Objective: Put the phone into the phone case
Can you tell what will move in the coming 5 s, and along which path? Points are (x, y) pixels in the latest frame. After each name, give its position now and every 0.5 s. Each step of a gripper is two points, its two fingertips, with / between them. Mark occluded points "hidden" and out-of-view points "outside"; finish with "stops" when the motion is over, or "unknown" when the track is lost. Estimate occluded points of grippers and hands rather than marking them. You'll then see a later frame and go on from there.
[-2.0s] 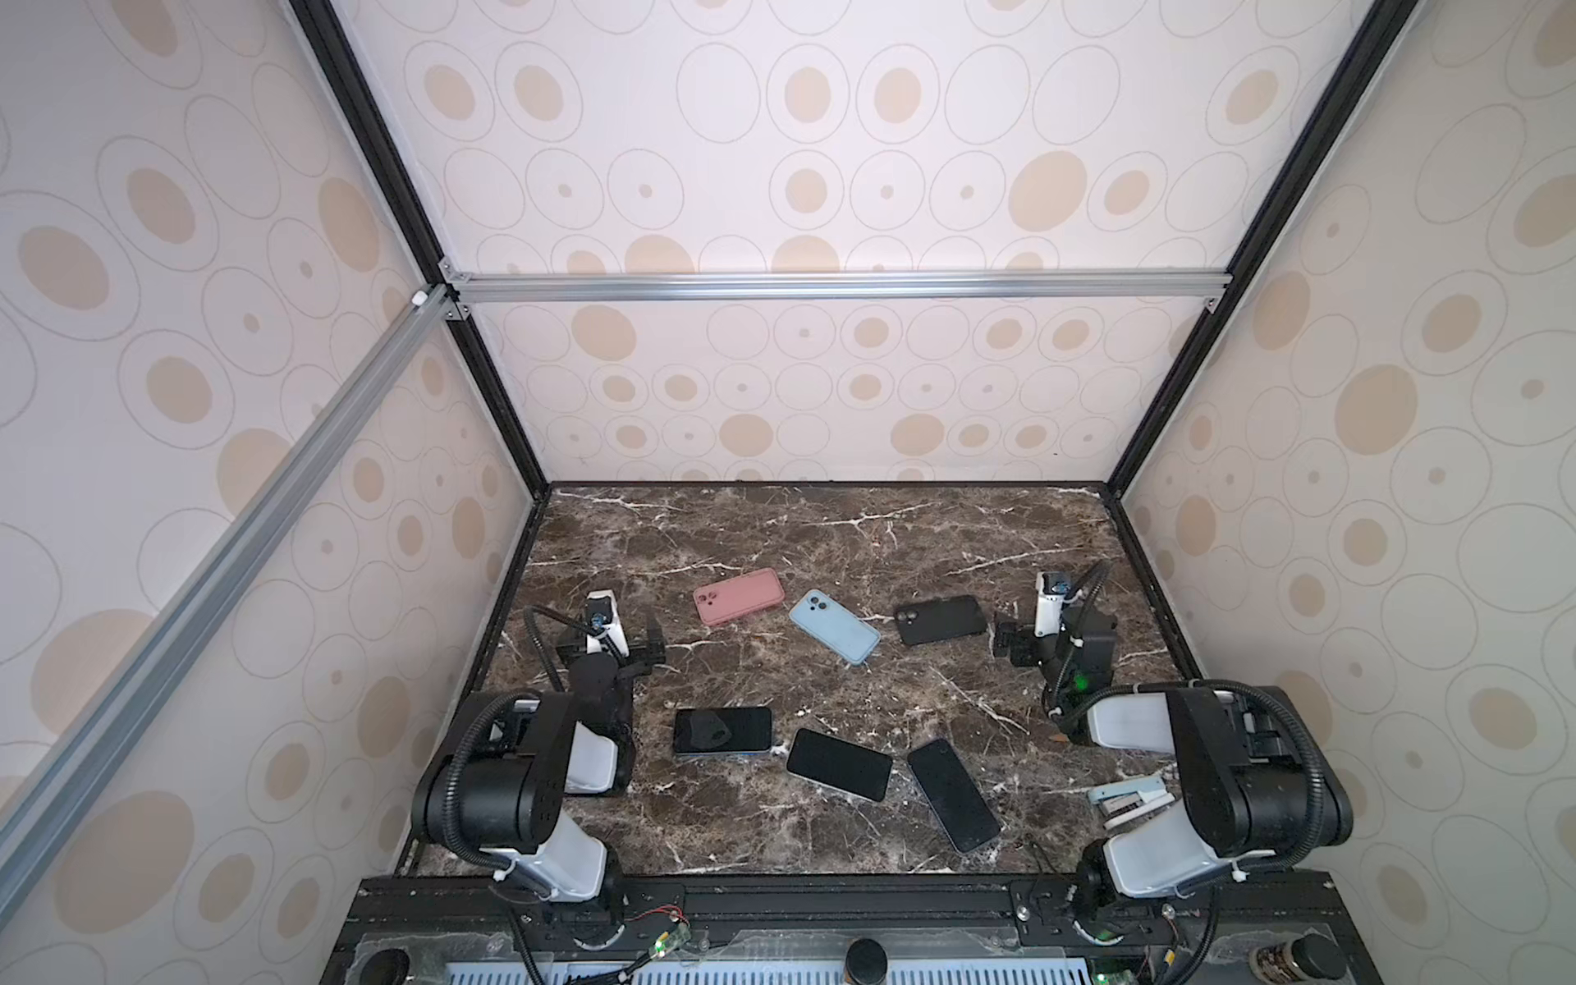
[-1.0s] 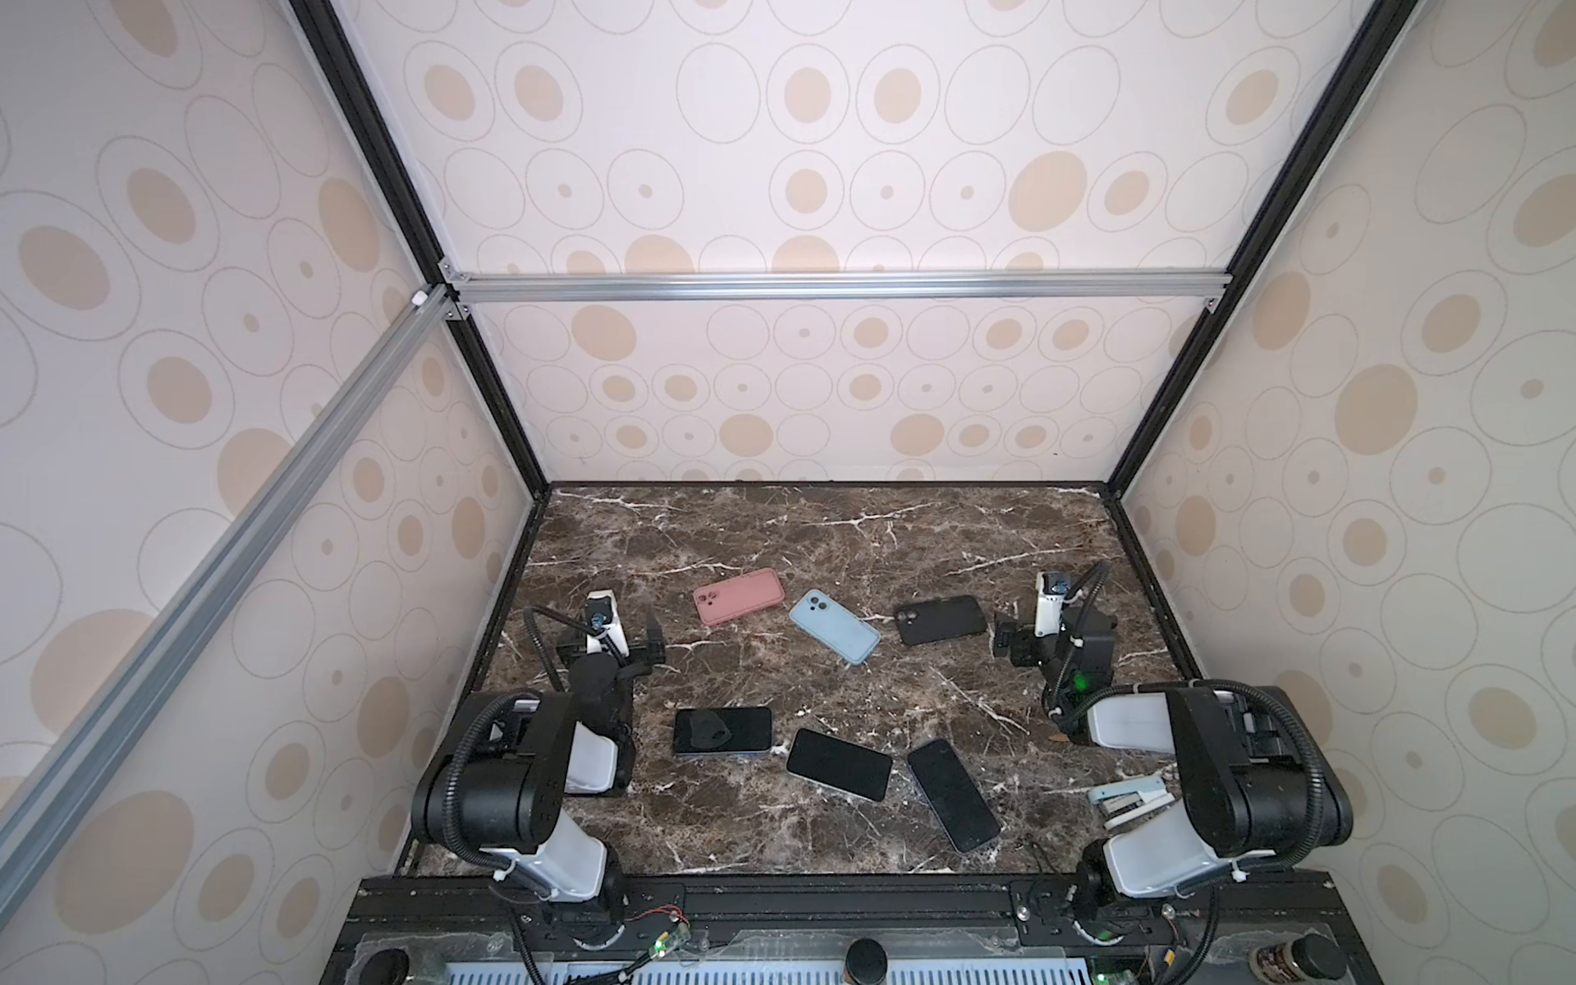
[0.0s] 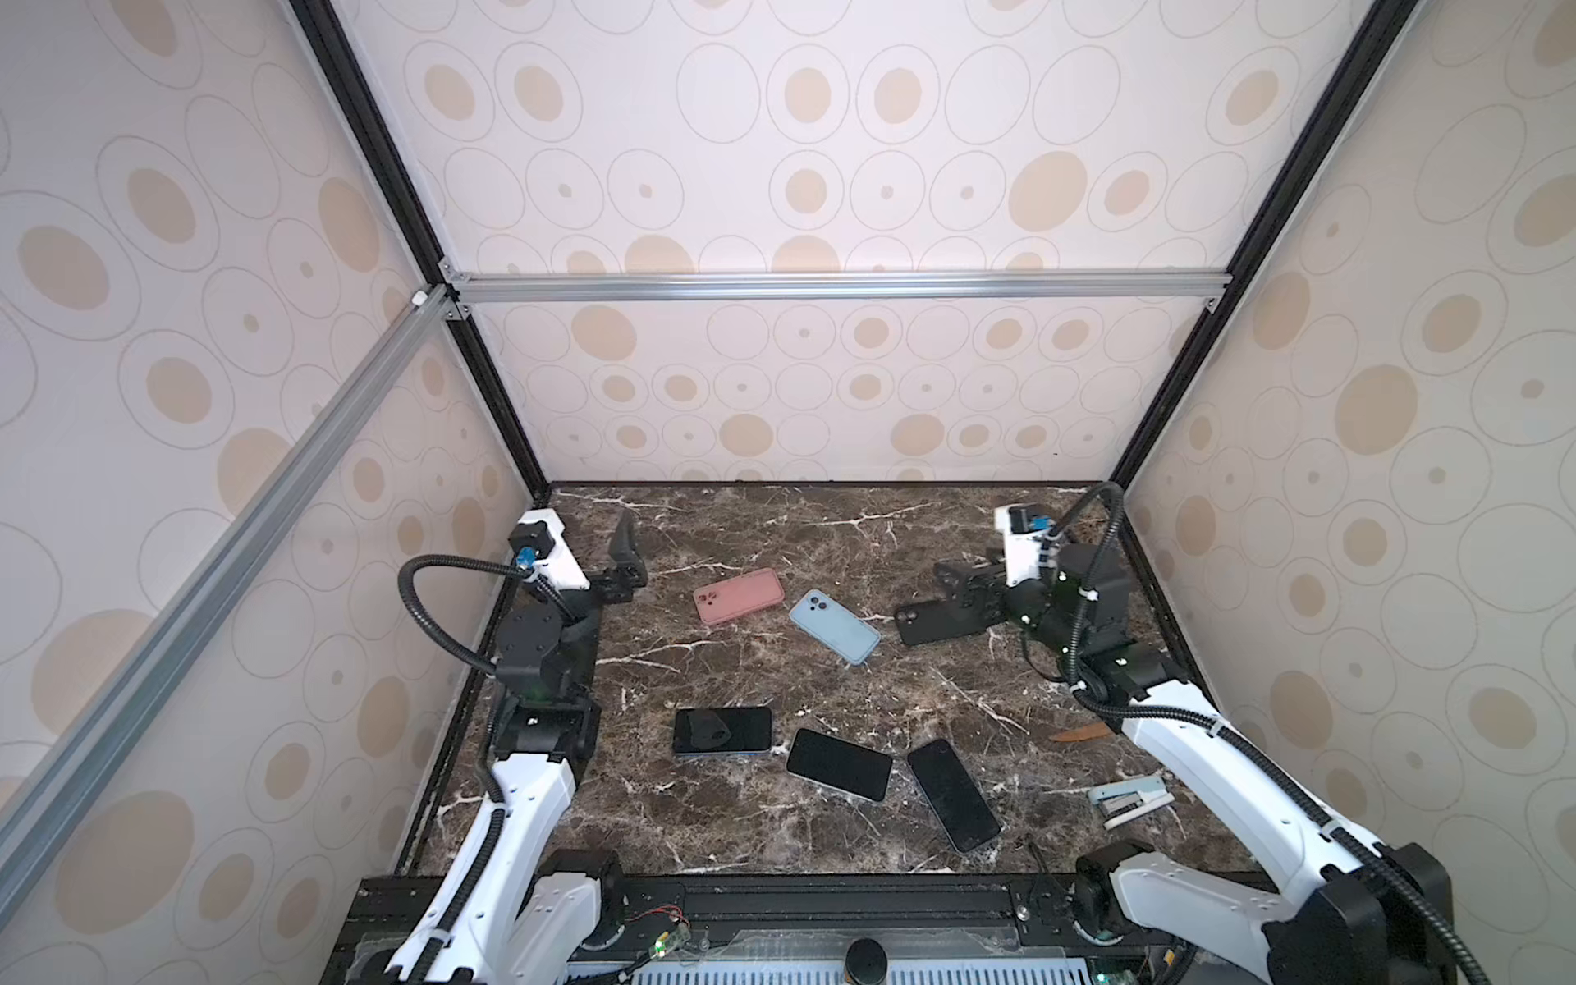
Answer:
robot's left gripper: (565, 522)/(628, 515) (658, 602)/(711, 629) (594, 603)/(663, 607) (554, 618)/(627, 603) (540, 621)/(615, 603) (519, 622)/(595, 601) stops
robot's right gripper: (941, 563)/(988, 550) (842, 743)/(856, 676) (780, 768)/(780, 698) (724, 746)/(725, 684) (732, 762)/(732, 701) (741, 766)/(741, 714) (744, 760)/(745, 716) (745, 761)/(748, 705) (735, 755)/(743, 700) stops

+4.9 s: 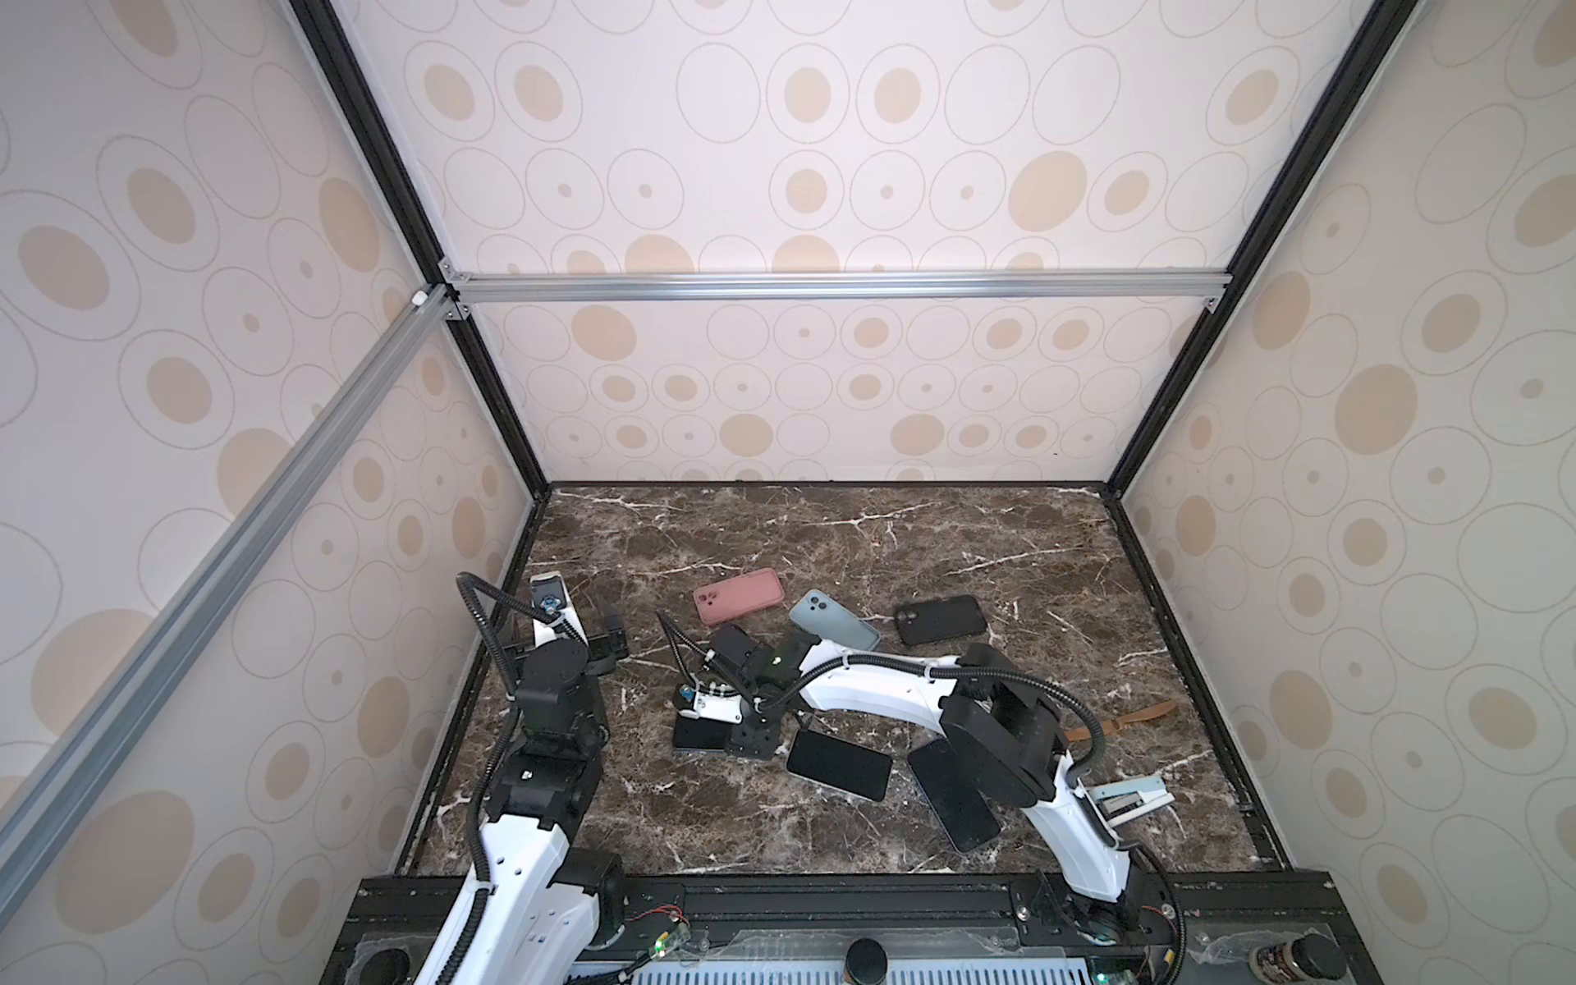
black smartphone: (721, 729) (733, 713) (743, 682) (744, 663) (744, 660) (744, 660) (744, 660) (744, 660) (757, 666) (773, 657) (778, 664)
robot's left gripper: (520, 616)/(594, 596) (521, 616)/(595, 597) (522, 617)/(596, 597) (526, 616)/(600, 598) (556, 609)/(623, 597) (521, 610)/(593, 590) (521, 610)/(593, 589) (520, 610)/(593, 590) (524, 610)/(596, 590) (546, 609)/(614, 595) (592, 595)/(655, 590)
robot's right gripper: (740, 750)/(746, 707) (754, 735)/(760, 692) (758, 721)/(763, 686) (752, 654)/(780, 618) (739, 606)/(792, 595) (729, 656)/(783, 657) (719, 659)/(771, 664) (717, 662)/(769, 667) (742, 675)/(787, 675) (750, 665)/(790, 665) (767, 681)/(805, 669)

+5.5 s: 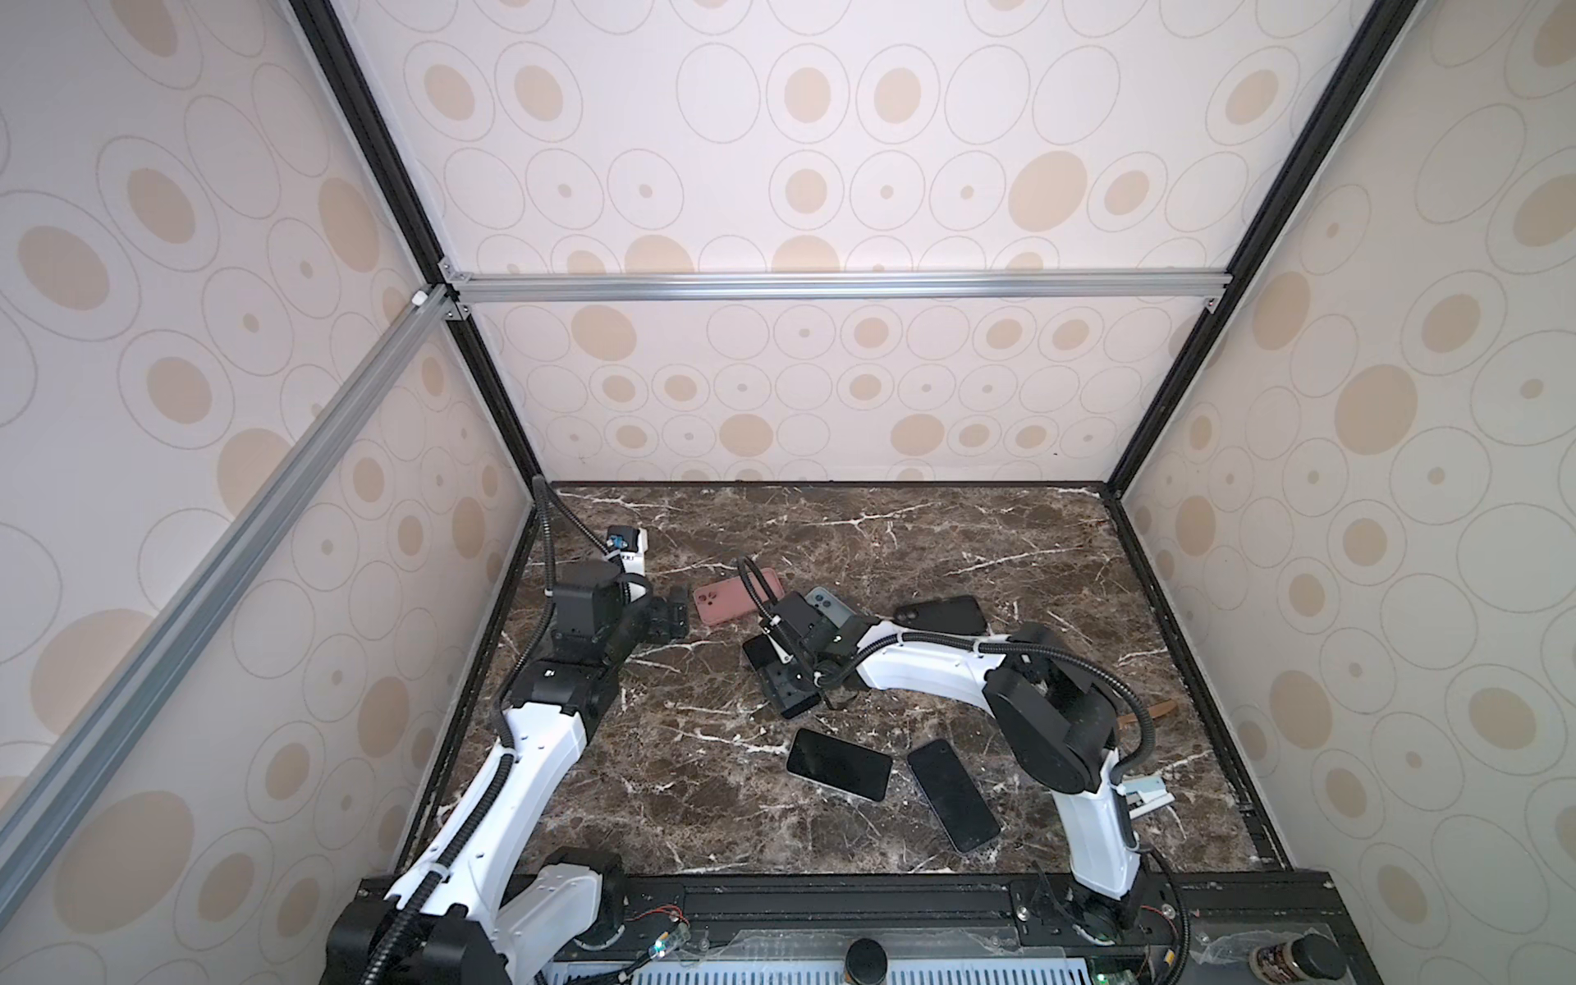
black smartphone: (781, 675) (775, 653) (770, 645) (768, 644) (763, 608) (752, 536) (757, 518) (762, 506) (814, 501) (864, 517) (888, 537)
robot's left gripper: (630, 584)/(687, 585) (678, 582)/(722, 585) (711, 599)/(744, 598) (733, 612)/(743, 611) (736, 601)/(738, 601) (712, 525)/(714, 526) (712, 513)/(712, 515) (714, 501)/(713, 503) (683, 469)/(702, 474) (734, 525)/(737, 525) (745, 591)/(745, 591)
robot's right gripper: (767, 689)/(801, 670) (768, 673)/(799, 648) (755, 662)/(781, 628) (749, 663)/(774, 626) (746, 648)/(785, 594) (840, 522)/(863, 495) (822, 498)/(820, 480) (805, 507)/(805, 506) (842, 499)/(843, 498) (893, 527)/(895, 526) (911, 537)/(914, 536)

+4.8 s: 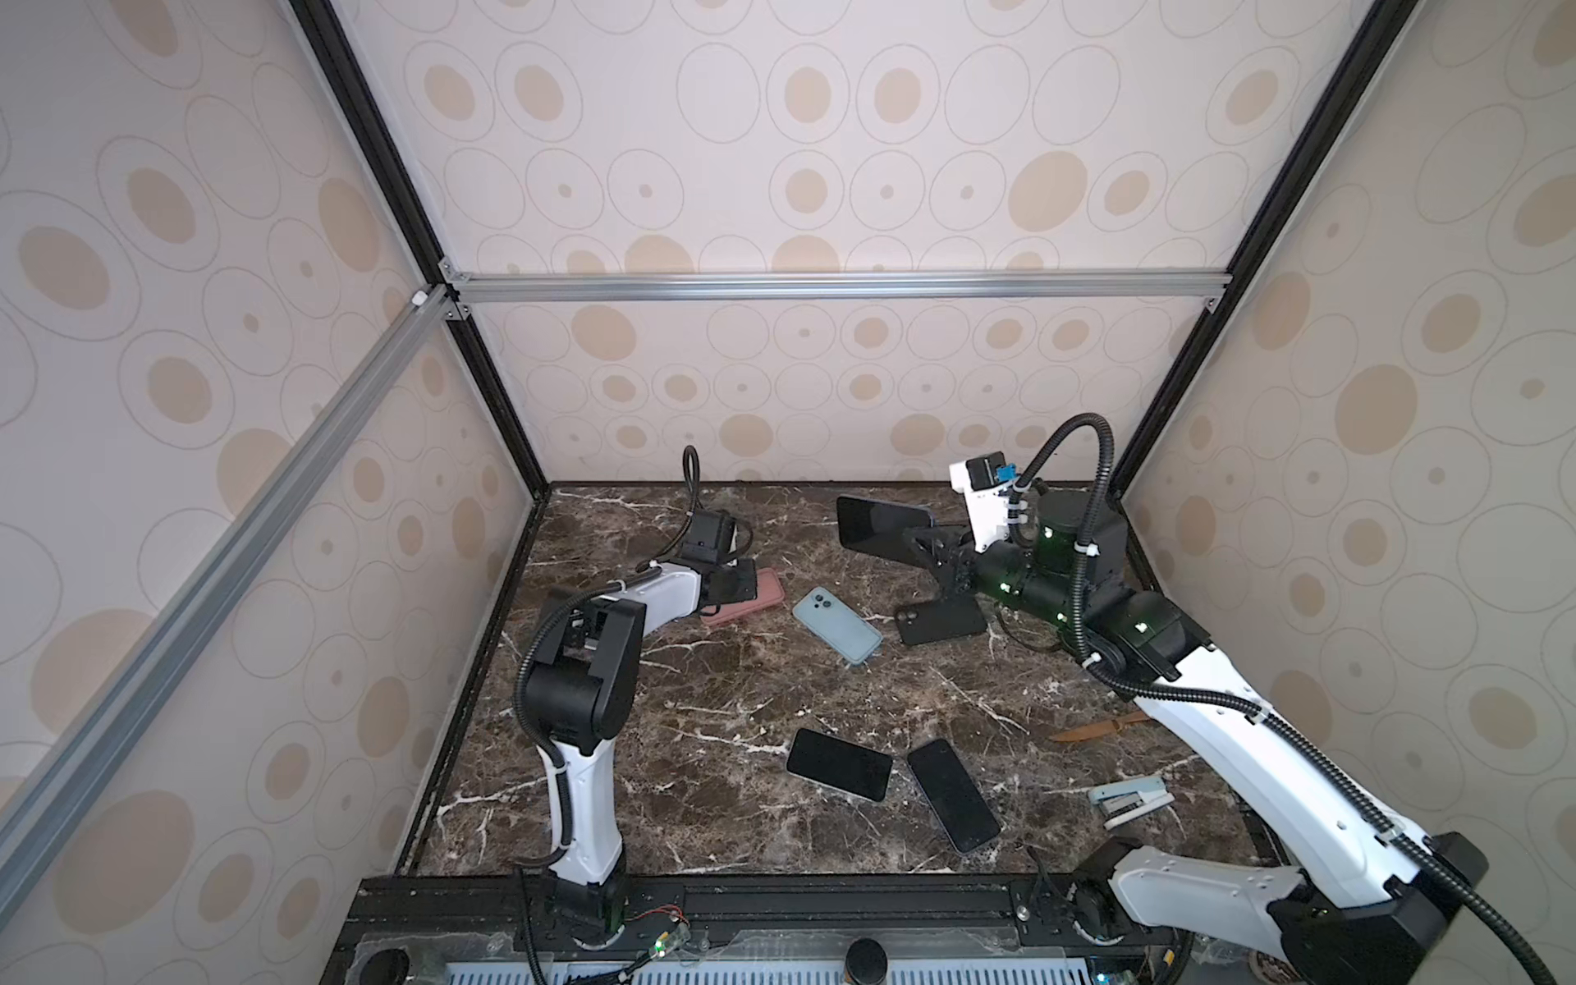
black smartphone: (886, 532) (889, 544) (872, 560) (855, 576) (781, 643) (741, 653) (738, 657) stops
pink phone case: (739, 596) (736, 596) (736, 634) (736, 672) stops
robot's left gripper: (744, 579)/(744, 579) (749, 597)/(749, 597) (746, 647)/(746, 647) (737, 676)/(739, 676) (667, 634)/(688, 629) (672, 672)/(691, 664) (678, 679)/(697, 670) (685, 694)/(697, 688) stops
robot's right gripper: (906, 531)/(908, 530) (912, 543)/(914, 541) (911, 550)/(913, 549) (875, 573)/(877, 572) (792, 634)/(794, 633) (752, 643)/(754, 644) (754, 644)/(756, 645) (750, 653)/(751, 654) stops

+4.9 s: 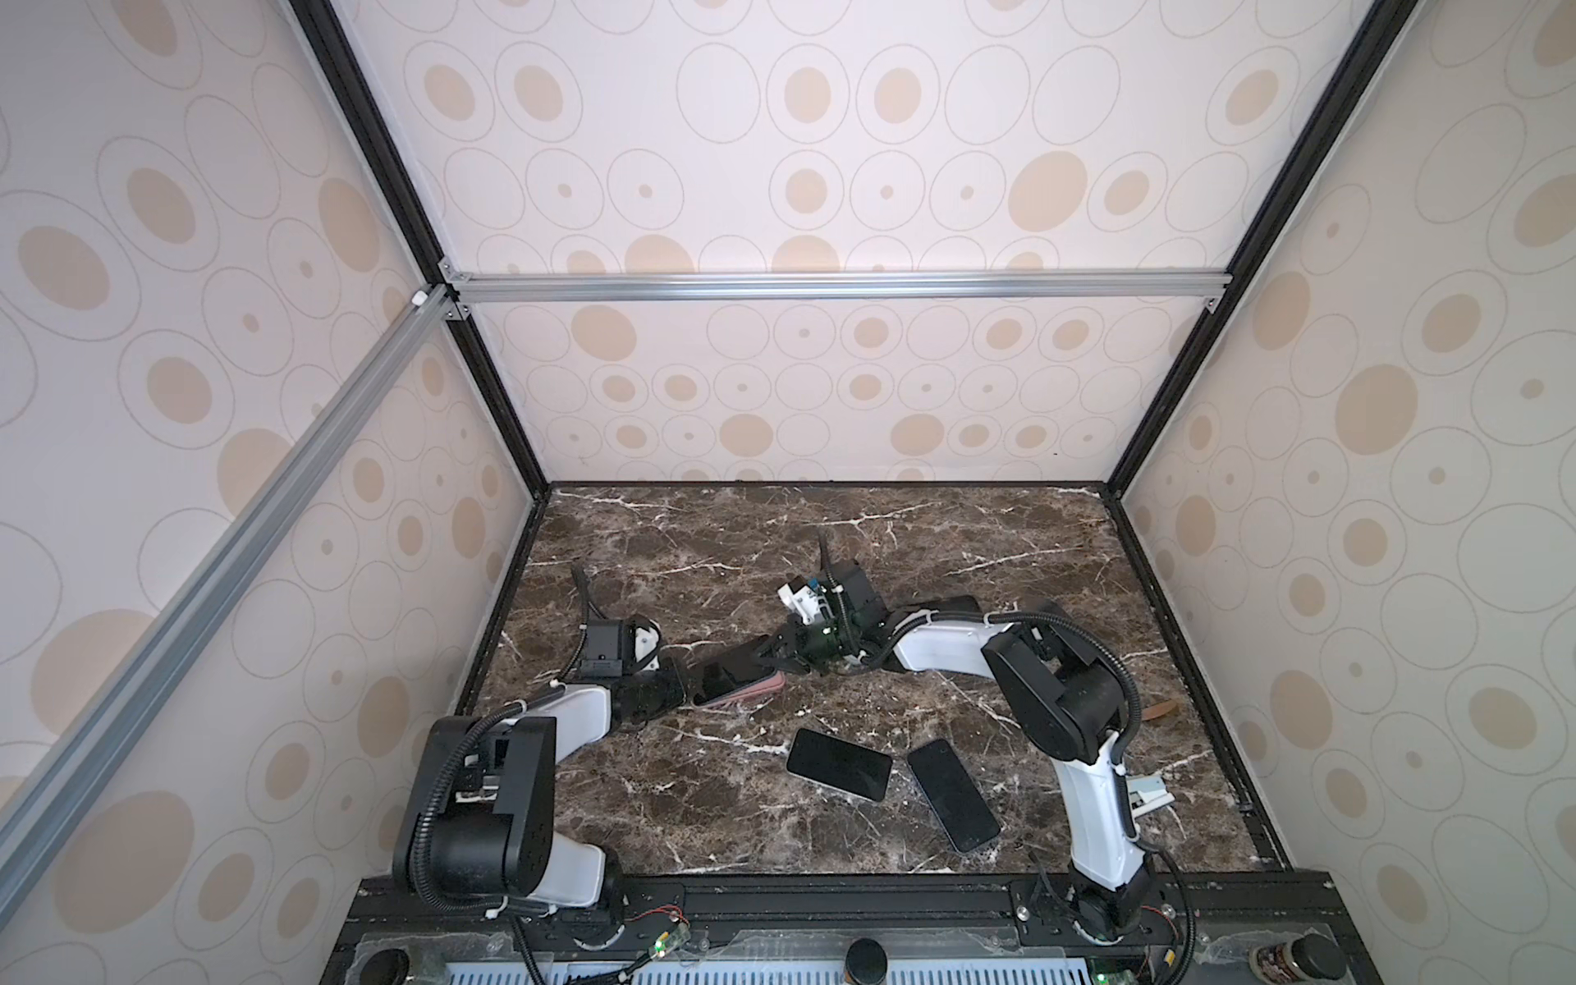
robot's right gripper: (753, 663)/(755, 664) (749, 661)/(750, 662) (750, 660)/(752, 661) (750, 674)/(764, 678) (760, 677)/(781, 679) (770, 677)/(788, 678) (773, 683)/(788, 684) (773, 687)/(785, 687) (785, 681)/(799, 680) stops

